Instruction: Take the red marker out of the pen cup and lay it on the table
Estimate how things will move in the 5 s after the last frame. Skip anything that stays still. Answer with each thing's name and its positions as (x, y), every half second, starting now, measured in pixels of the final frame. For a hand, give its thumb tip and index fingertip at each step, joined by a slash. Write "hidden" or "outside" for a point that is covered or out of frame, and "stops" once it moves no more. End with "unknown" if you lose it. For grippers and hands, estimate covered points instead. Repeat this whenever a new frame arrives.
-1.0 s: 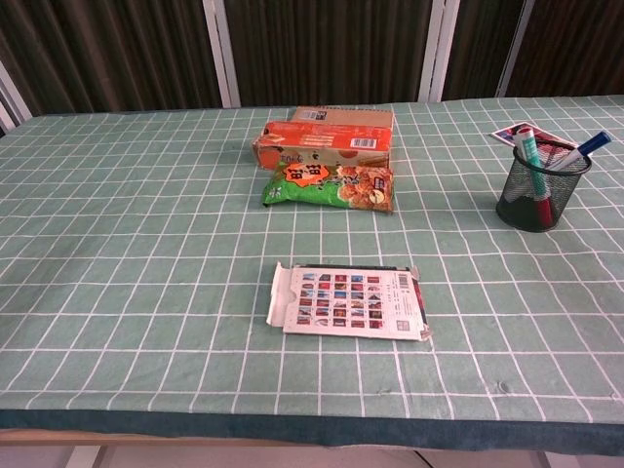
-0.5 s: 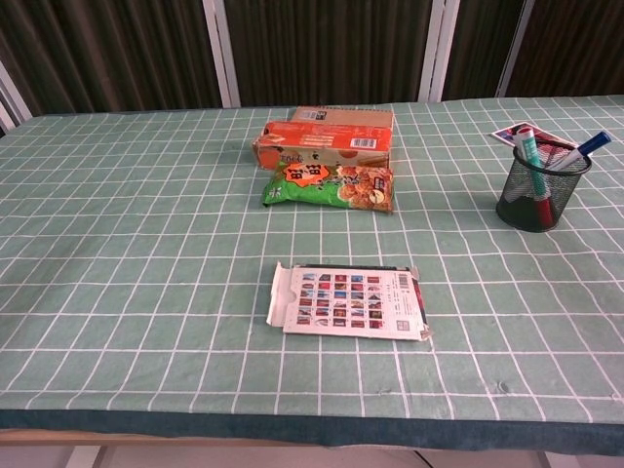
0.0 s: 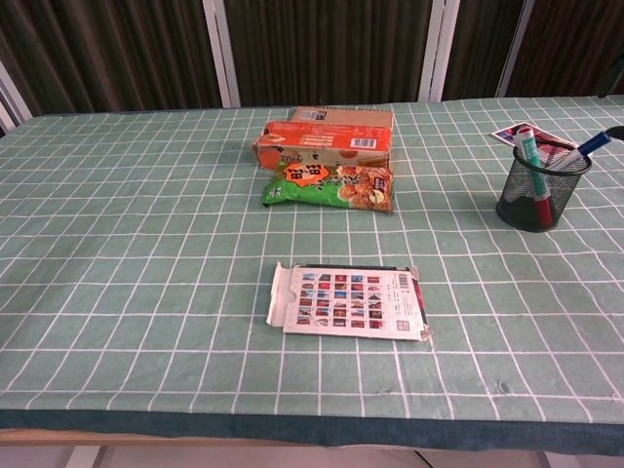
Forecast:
red-capped marker with teal and white barrel: (536, 176) (536, 176) (535, 176) (534, 175) (535, 174) (532, 157) (502, 120) (526, 189) (551, 231) (542, 238) (537, 243)
black and grey robot hand: (606, 132)/(601, 95) (546, 144)/(542, 121) (536, 146)/(532, 129) (533, 155)/(529, 135) (529, 158)/(529, 132) (532, 141)/(530, 113) (514, 101)/(512, 60) (527, 176)/(511, 147) (533, 225)/(519, 201) (539, 226)/(517, 193) (605, 181)/(566, 92)

